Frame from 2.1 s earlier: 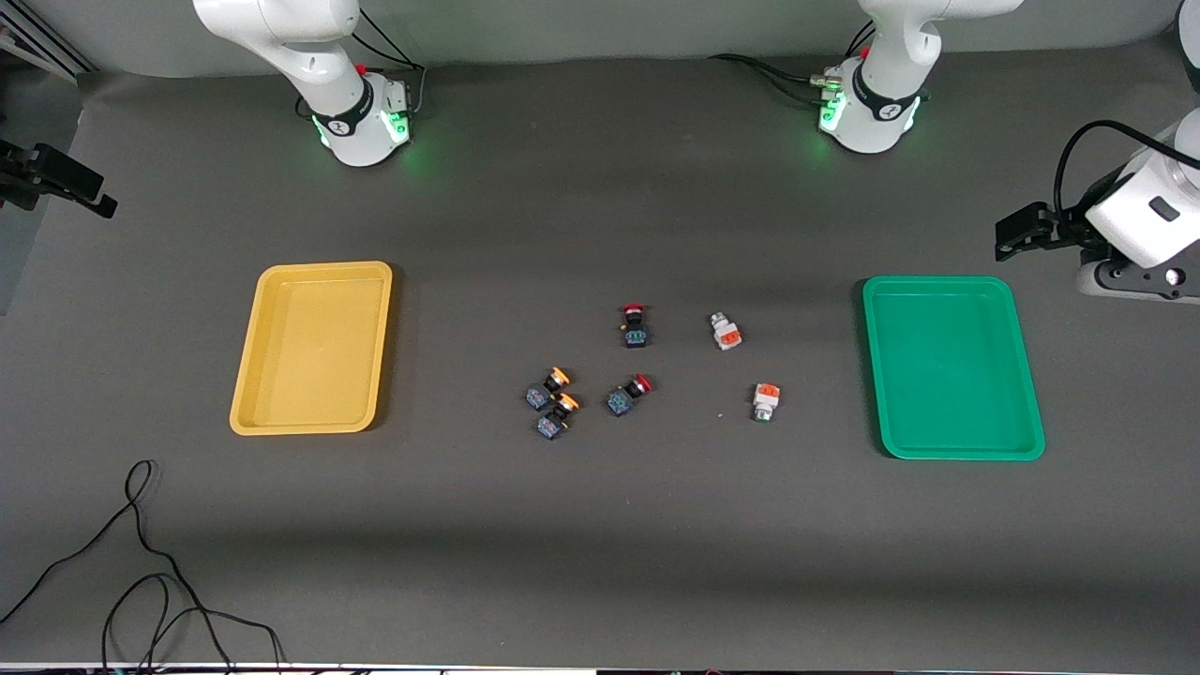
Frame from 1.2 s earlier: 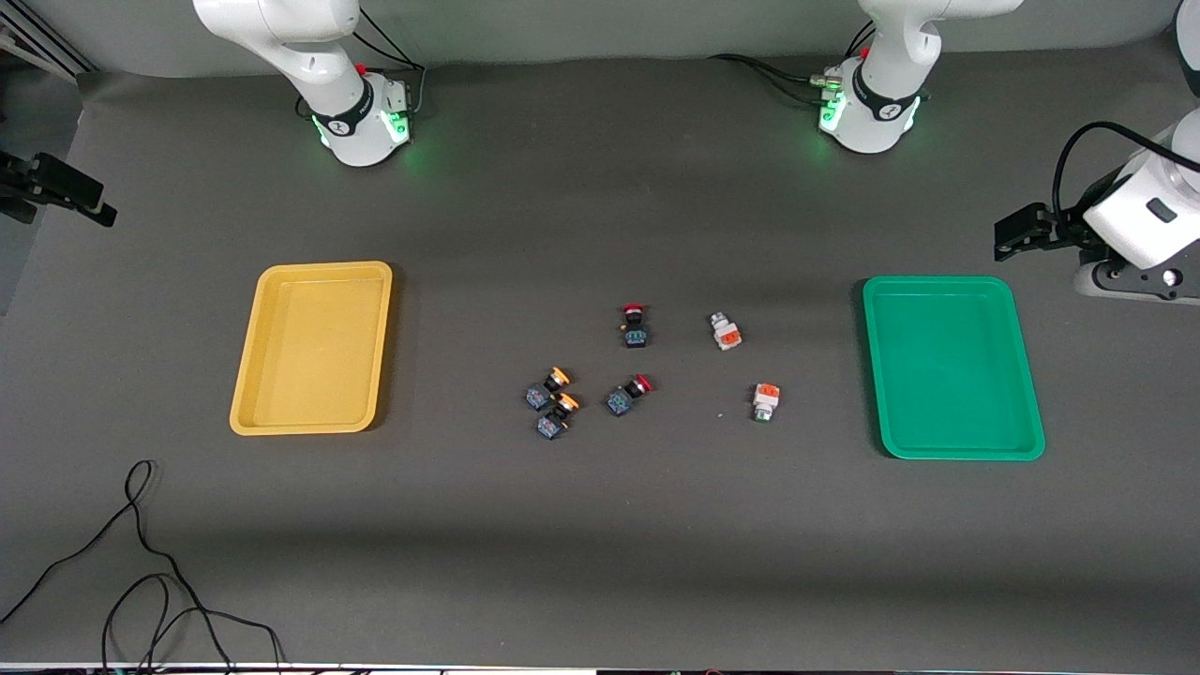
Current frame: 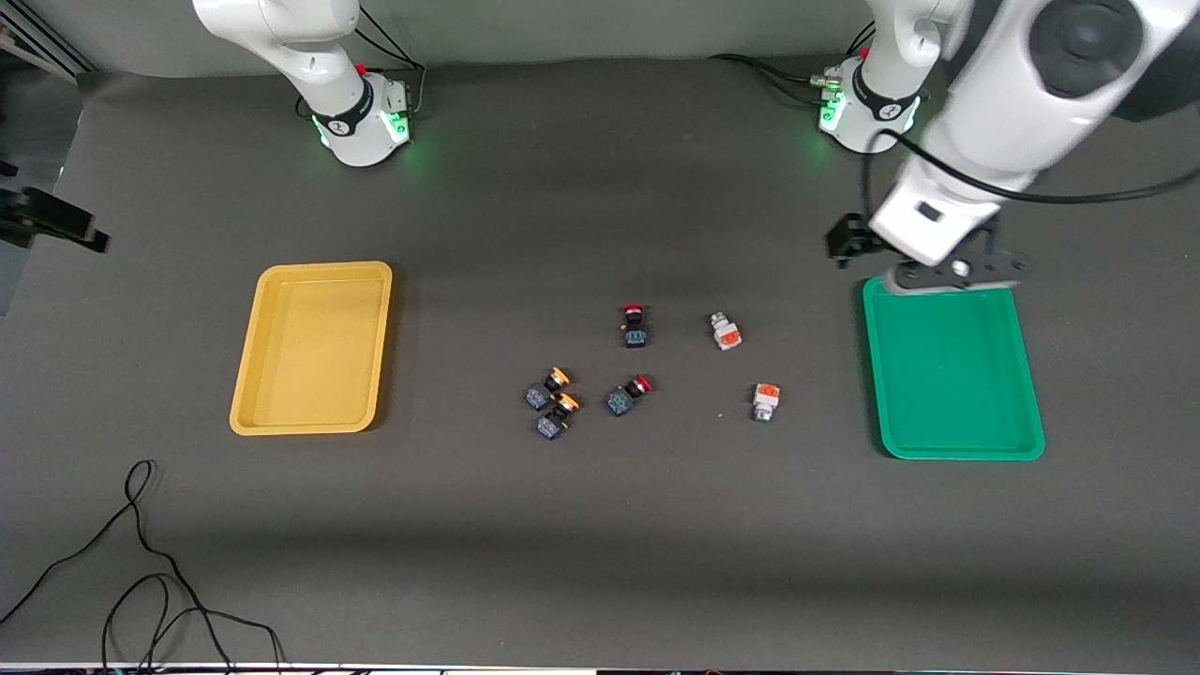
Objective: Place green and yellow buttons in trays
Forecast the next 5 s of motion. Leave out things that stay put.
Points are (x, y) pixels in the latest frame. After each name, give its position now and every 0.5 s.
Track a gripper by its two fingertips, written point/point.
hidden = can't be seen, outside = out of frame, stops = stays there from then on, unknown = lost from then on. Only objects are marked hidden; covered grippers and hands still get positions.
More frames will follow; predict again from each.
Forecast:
white and orange button switch: (726, 332) (726, 332) (726, 332) hidden hidden hidden hidden (792, 328) (890, 341) (932, 353) (911, 362)
robot's left gripper: (844, 262)/(917, 255) (758, 275)/(824, 260) (735, 308)/(791, 295) (716, 333)/(765, 320) (711, 344)/(755, 332) (722, 341)/(742, 335) (725, 344)/(745, 337) (794, 344)/(819, 338) (960, 349)/(986, 346) (919, 372)/(941, 371) (905, 378)/(938, 377)
robot's right gripper: (34, 240)/(104, 245) (153, 286)/(215, 299) (254, 340)/(310, 363) (349, 366)/(399, 395) (433, 386)/(478, 415) (473, 391)/(517, 416) (502, 386)/(546, 408) (510, 388)/(552, 411) (510, 383)/(552, 405) stops

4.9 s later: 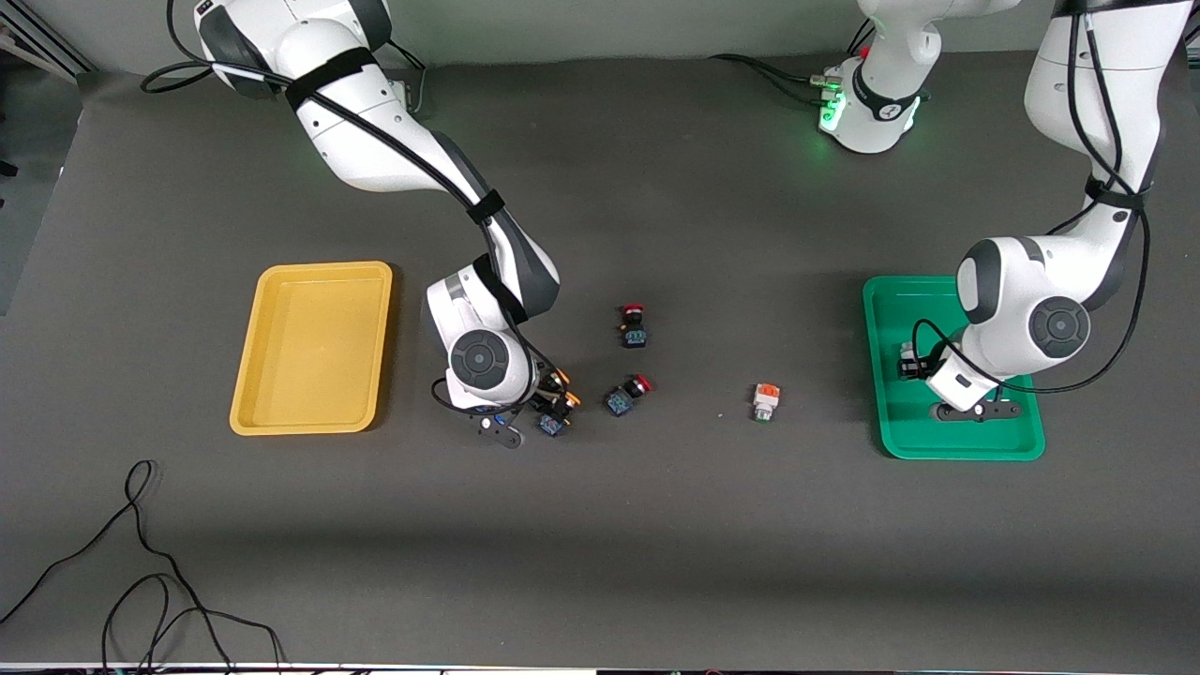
white and orange button switch: (765, 401) (765, 401) (765, 401) hidden hidden hidden hidden hidden (887, 370) (970, 375) (998, 376)
yellow-capped black button: (546, 388) (544, 381) (489, 360) (411, 349) (314, 346) (272, 352) (276, 360) (285, 364) (285, 364) (285, 364) hidden
robot's left gripper: (905, 375)/(929, 374) (929, 387)/(985, 386) (917, 392)/(979, 401) (794, 366)/(851, 383) (756, 376)/(807, 394) (744, 388)/(792, 404) (756, 394)/(778, 399) (774, 390)/(798, 392) (896, 369)/(924, 368) (1031, 371)/(1057, 369) (964, 365)/(986, 364)
robot's right gripper: (509, 376)/(551, 399) (519, 384)/(544, 398) (496, 383)/(515, 391) (373, 368)/(398, 371) (279, 361)/(302, 361) (251, 371)/(273, 370) (267, 378)/(288, 378) (271, 384)/(303, 383) (258, 382)/(303, 379) (206, 371)/(253, 371) (213, 374)/(261, 383)

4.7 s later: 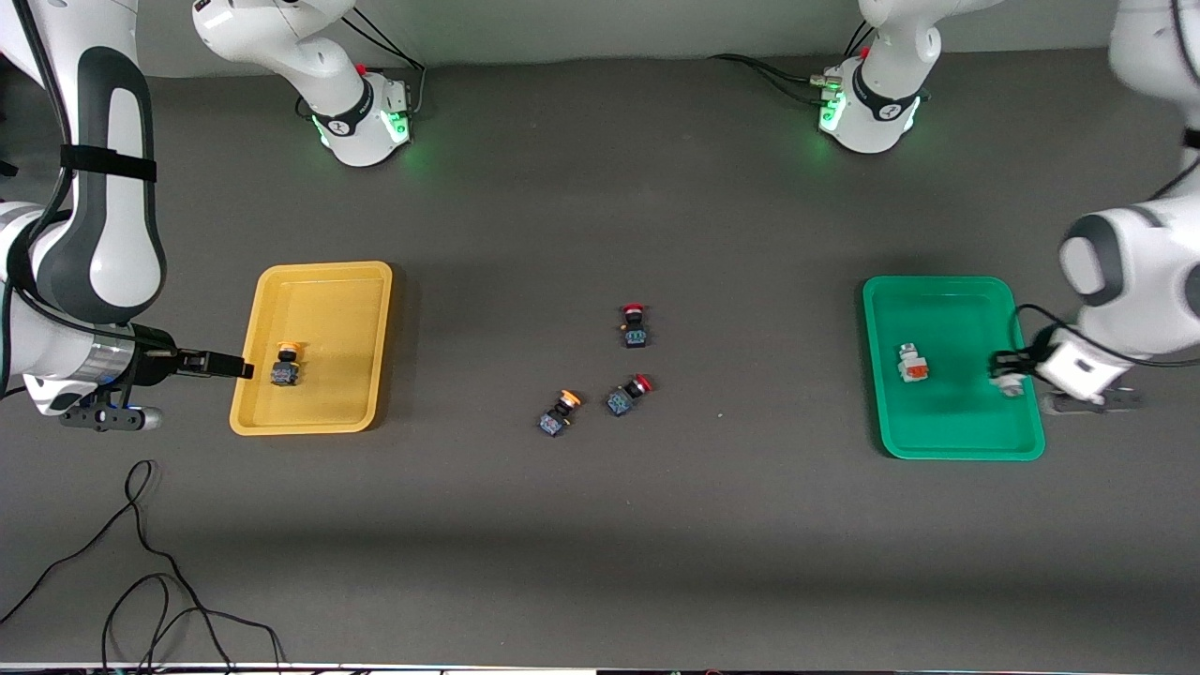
white and orange button switch: (1009, 377) (989, 375) (970, 373) stops
yellow-capped black button: (559, 412) (559, 412) (559, 412) (559, 412) (559, 412) (559, 412) (532, 411) (451, 394) (336, 369) (286, 367) (301, 369)
robot's left gripper: (996, 373)/(1019, 371) (962, 366)/(997, 365) (1027, 350)/(1087, 352) (1078, 296)/(1154, 301) (1011, 268)/(1090, 280) (1004, 264)/(1084, 273) stops
robot's right gripper: (201, 369)/(249, 372) (274, 379)/(322, 394) (388, 387)/(435, 413) (493, 416)/(536, 444) (519, 420)/(560, 445) (535, 408)/(576, 430) (544, 419)/(564, 429) (428, 406)/(452, 415) (325, 379)/(349, 384) (266, 368)/(289, 370) (306, 376)/(328, 377)

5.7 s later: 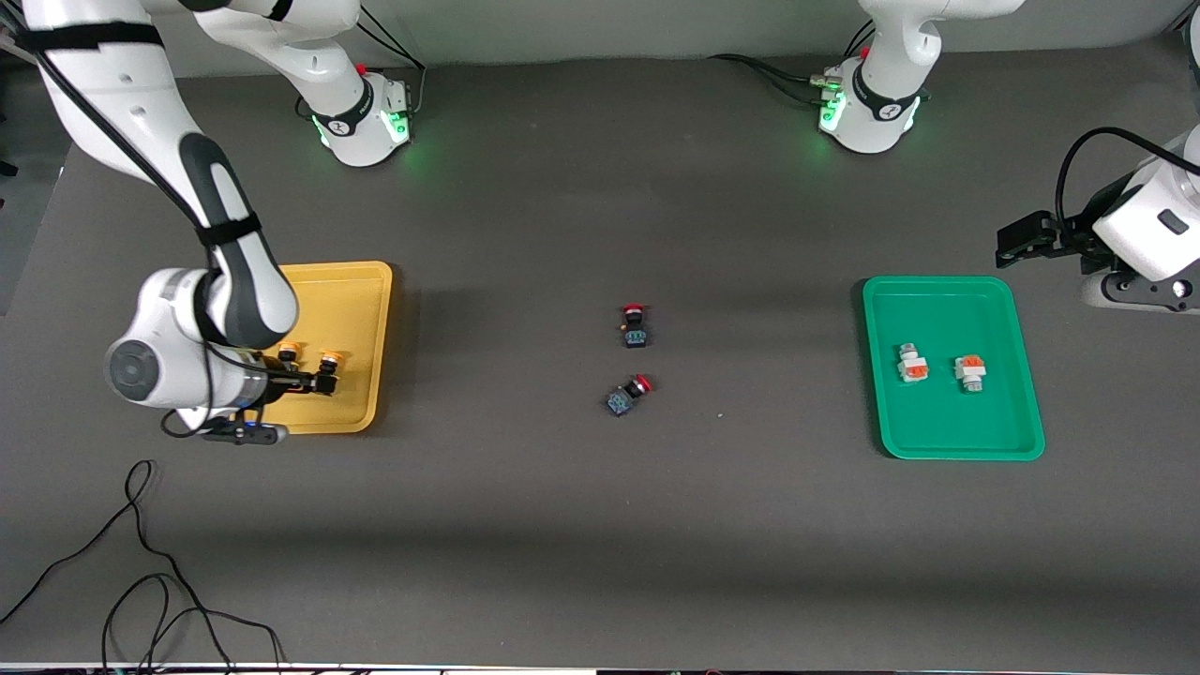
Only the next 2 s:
robot's right gripper: (292, 382)/(330, 385) (223, 372)/(276, 374) (88, 293)/(146, 300) (80, 246)/(142, 254) (81, 252)/(142, 260)

